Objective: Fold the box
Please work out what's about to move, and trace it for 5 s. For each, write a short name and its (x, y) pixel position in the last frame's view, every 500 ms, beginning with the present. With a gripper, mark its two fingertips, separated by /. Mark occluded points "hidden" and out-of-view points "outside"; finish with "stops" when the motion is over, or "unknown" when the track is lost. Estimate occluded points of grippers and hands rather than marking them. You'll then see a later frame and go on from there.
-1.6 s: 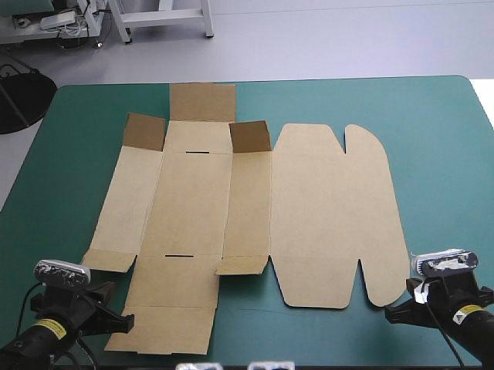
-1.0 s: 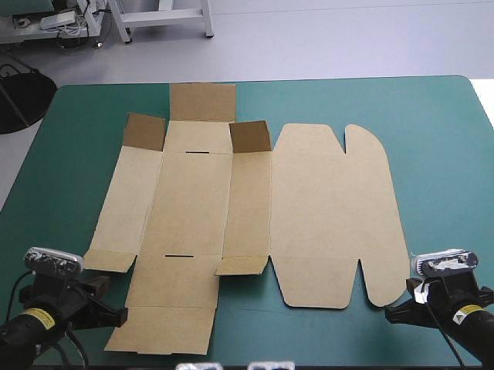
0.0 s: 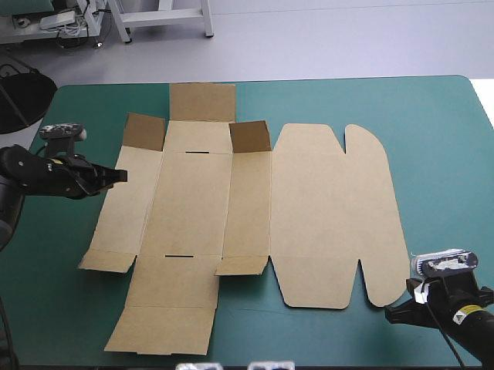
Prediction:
brown cardboard box: (247, 216) (247, 216) (247, 216) (247, 216) (247, 216) (248, 216) (250, 215) (258, 217) (267, 222) (267, 233) (268, 244)
left gripper: (116, 170)/(127, 176) (98, 187)/(100, 193) (80, 203)/(73, 210) (104, 207)/(83, 218) (126, 207)/(104, 218) (139, 205)/(122, 212) (140, 205)/(133, 208) (178, 159)/(175, 162) (217, 116)/(216, 120) (224, 127)/(224, 131) (231, 138)/(232, 143)

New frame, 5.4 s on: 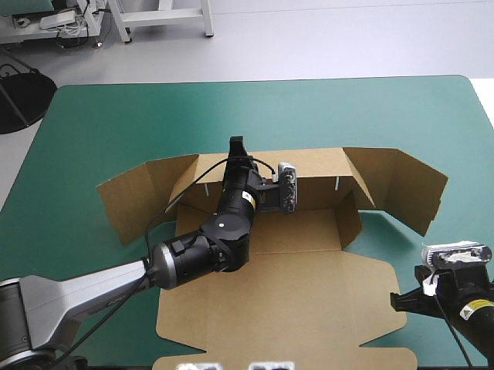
brown cardboard box: (276, 254) (279, 259) (281, 261) (283, 261) (282, 261) (273, 262) stops
left gripper: (238, 156)/(238, 162) (240, 164)/(240, 170) (244, 169)/(244, 174) (249, 170)/(249, 176) (248, 172)/(248, 177) (246, 171)/(246, 177) (249, 171)/(249, 177) (252, 170)/(252, 176) stops
right gripper: (391, 298)/(416, 267) (397, 250)/(423, 222) (392, 184)/(415, 166) (382, 145)/(398, 141) (380, 162)/(392, 163) (377, 184)/(386, 186) (360, 212)/(367, 211) (356, 240)/(364, 220) (356, 239)/(364, 224) (352, 227)/(363, 214) (349, 216)/(361, 205)

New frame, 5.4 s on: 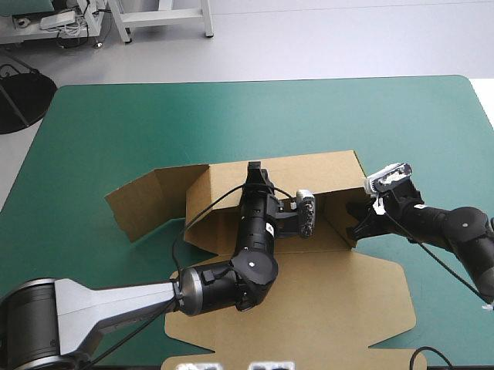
brown cardboard box: (272, 259) (272, 258) (273, 257) (272, 256) (272, 255) (272, 254) (269, 249) (268, 245) (268, 247) (269, 251) (269, 251)
left gripper: (255, 170)/(255, 175) (274, 180)/(272, 187) (293, 190)/(289, 200) (287, 190)/(274, 201) (256, 157)/(233, 172) (176, 124)/(130, 112) (109, 132)/(61, 124) (74, 150)/(33, 145) (78, 164)/(46, 160) (80, 165)/(48, 160) (85, 169)/(61, 166)
right gripper: (347, 207)/(360, 198) (347, 205)/(361, 195) (348, 202)/(363, 192) (349, 201)/(363, 191) (349, 200)/(364, 191) (351, 200)/(363, 192) (348, 190)/(360, 186) (339, 181)/(350, 179) (323, 178)/(336, 176) (315, 170)/(333, 167) (317, 124)/(334, 124)

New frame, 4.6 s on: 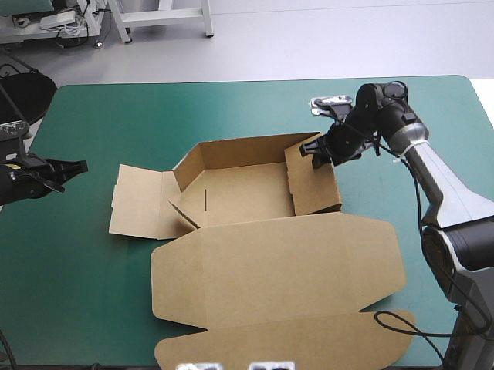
brown cardboard box: (269, 251) (269, 251) (269, 251) (269, 250) (270, 249) (272, 237) (272, 198) (268, 189) (276, 198) (278, 205) (267, 214)
left gripper: (80, 165)/(48, 160) (86, 169)/(63, 166) (86, 168)/(66, 166) (86, 168)/(66, 166) (83, 166)/(65, 164) (76, 154)/(67, 155) (88, 131)/(87, 137) (128, 136)/(128, 143) (159, 136)/(159, 142) (170, 138)/(170, 145) (174, 147)/(174, 153)
right gripper: (314, 166)/(334, 163) (317, 119)/(334, 120) (321, 153)/(335, 151) (316, 173)/(332, 171) (319, 183)/(333, 179) (334, 171)/(344, 168) (363, 130)/(373, 132) (364, 120)/(374, 121) (353, 120)/(364, 123) (332, 122)/(343, 125) (312, 129)/(322, 131)

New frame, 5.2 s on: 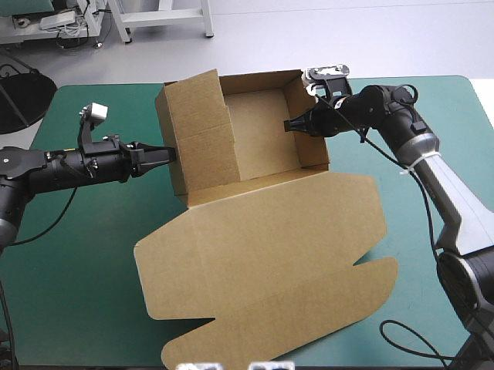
brown cardboard box: (261, 219) (254, 222) (241, 227) (223, 232) (220, 237) (227, 246) (233, 256) (236, 264) (227, 270) stops
left gripper: (175, 152)/(175, 158) (176, 152)/(176, 159) (166, 154)/(166, 161) (147, 160)/(140, 167) (144, 170)/(128, 175) (153, 180)/(139, 185) (163, 191)/(150, 194) (170, 200)/(159, 201) (169, 200)/(160, 200) (170, 200)/(160, 200) (186, 203)/(156, 202)
right gripper: (302, 132)/(311, 134) (294, 138)/(304, 140) (281, 144)/(290, 146) (271, 151)/(280, 152) (274, 159)/(283, 160) (282, 171)/(291, 171) (289, 183)/(298, 182) (294, 195)/(302, 193) (289, 208)/(298, 206) (289, 208)/(299, 206) (282, 211)/(303, 205)

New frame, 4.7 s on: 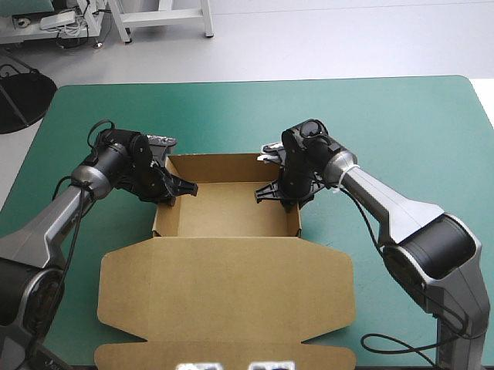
brown cardboard box: (227, 270) (232, 271) (232, 271) (232, 271) (232, 271) (232, 271) (232, 270) (237, 269) (302, 253) (366, 238) (425, 224)
left gripper: (175, 203)/(160, 203) (192, 203)/(154, 200) (186, 197)/(150, 193) (171, 152)/(138, 151) (131, 125)/(101, 124) (86, 159)/(60, 161) (75, 214)/(51, 218) (80, 262)/(59, 265) (83, 264)/(61, 267) (86, 265)/(63, 268) (88, 267)/(66, 270)
right gripper: (287, 211)/(302, 207) (279, 210)/(304, 204) (276, 197)/(302, 191) (278, 173)/(304, 168) (281, 157)/(307, 152) (282, 169)/(308, 164) (284, 189)/(303, 185) (287, 203)/(297, 200) outside outside outside

